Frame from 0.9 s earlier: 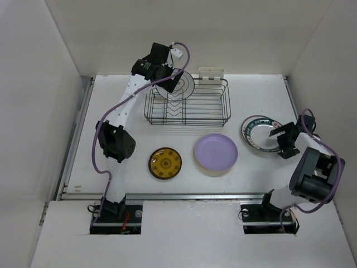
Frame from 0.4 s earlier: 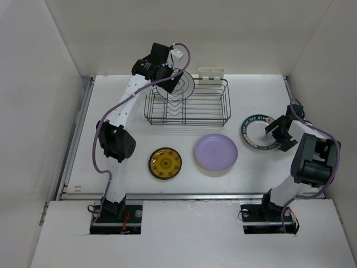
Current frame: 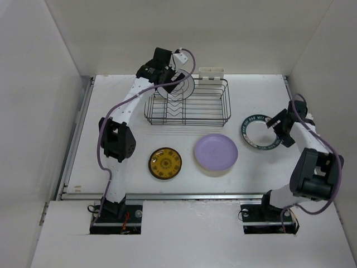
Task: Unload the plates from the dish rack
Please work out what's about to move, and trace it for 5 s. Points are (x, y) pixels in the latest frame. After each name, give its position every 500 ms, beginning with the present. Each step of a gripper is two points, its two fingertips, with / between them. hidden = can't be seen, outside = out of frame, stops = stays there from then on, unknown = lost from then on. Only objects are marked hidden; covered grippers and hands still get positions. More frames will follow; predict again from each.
white plate with thin dark rim: (175, 85) (176, 85) (177, 78) (175, 66) (189, 81) (201, 103) (210, 104) (251, 105) (265, 121) (265, 129) (262, 132)
wire dish rack: (188, 101) (188, 101) (196, 89) stops
robot's left gripper: (155, 72)/(170, 86) (166, 71)/(176, 85) (168, 75)/(169, 77) (164, 70)/(165, 72) (177, 73)/(178, 75) (190, 102)/(191, 103) (179, 95)/(193, 101) (151, 83)/(171, 88) (148, 97)/(163, 103) (154, 99)/(158, 101) (152, 97)/(156, 99)
robot's right gripper: (270, 129)/(282, 142) (270, 111)/(285, 124) (267, 106)/(282, 119) (243, 104)/(258, 112) (217, 99)/(230, 100) (215, 97)/(217, 97) (219, 102)/(219, 102) (260, 106)/(260, 106) (276, 131)/(276, 132) (275, 137)/(275, 138) (266, 137)/(271, 150)

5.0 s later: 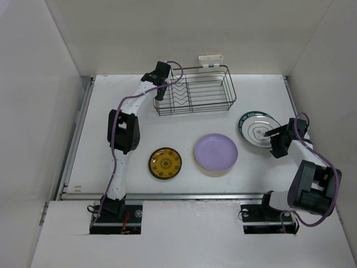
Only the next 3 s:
white plate with thin dark rim: (262, 132) (262, 131) (260, 128) (257, 125) stops
wire dish rack: (195, 90) (188, 89) (186, 90) stops
robot's left gripper: (151, 96)/(155, 98) (143, 93)/(147, 95) (143, 93)/(147, 95) (143, 94)/(147, 96) (138, 94)/(153, 100) (112, 69)/(135, 72) (86, 66)/(113, 66)
robot's right gripper: (266, 136)/(271, 150) (265, 134)/(271, 148) (262, 131)/(269, 144) (261, 129)/(269, 141) (270, 116)/(280, 131) (290, 96)/(303, 112) (304, 90)/(320, 106)

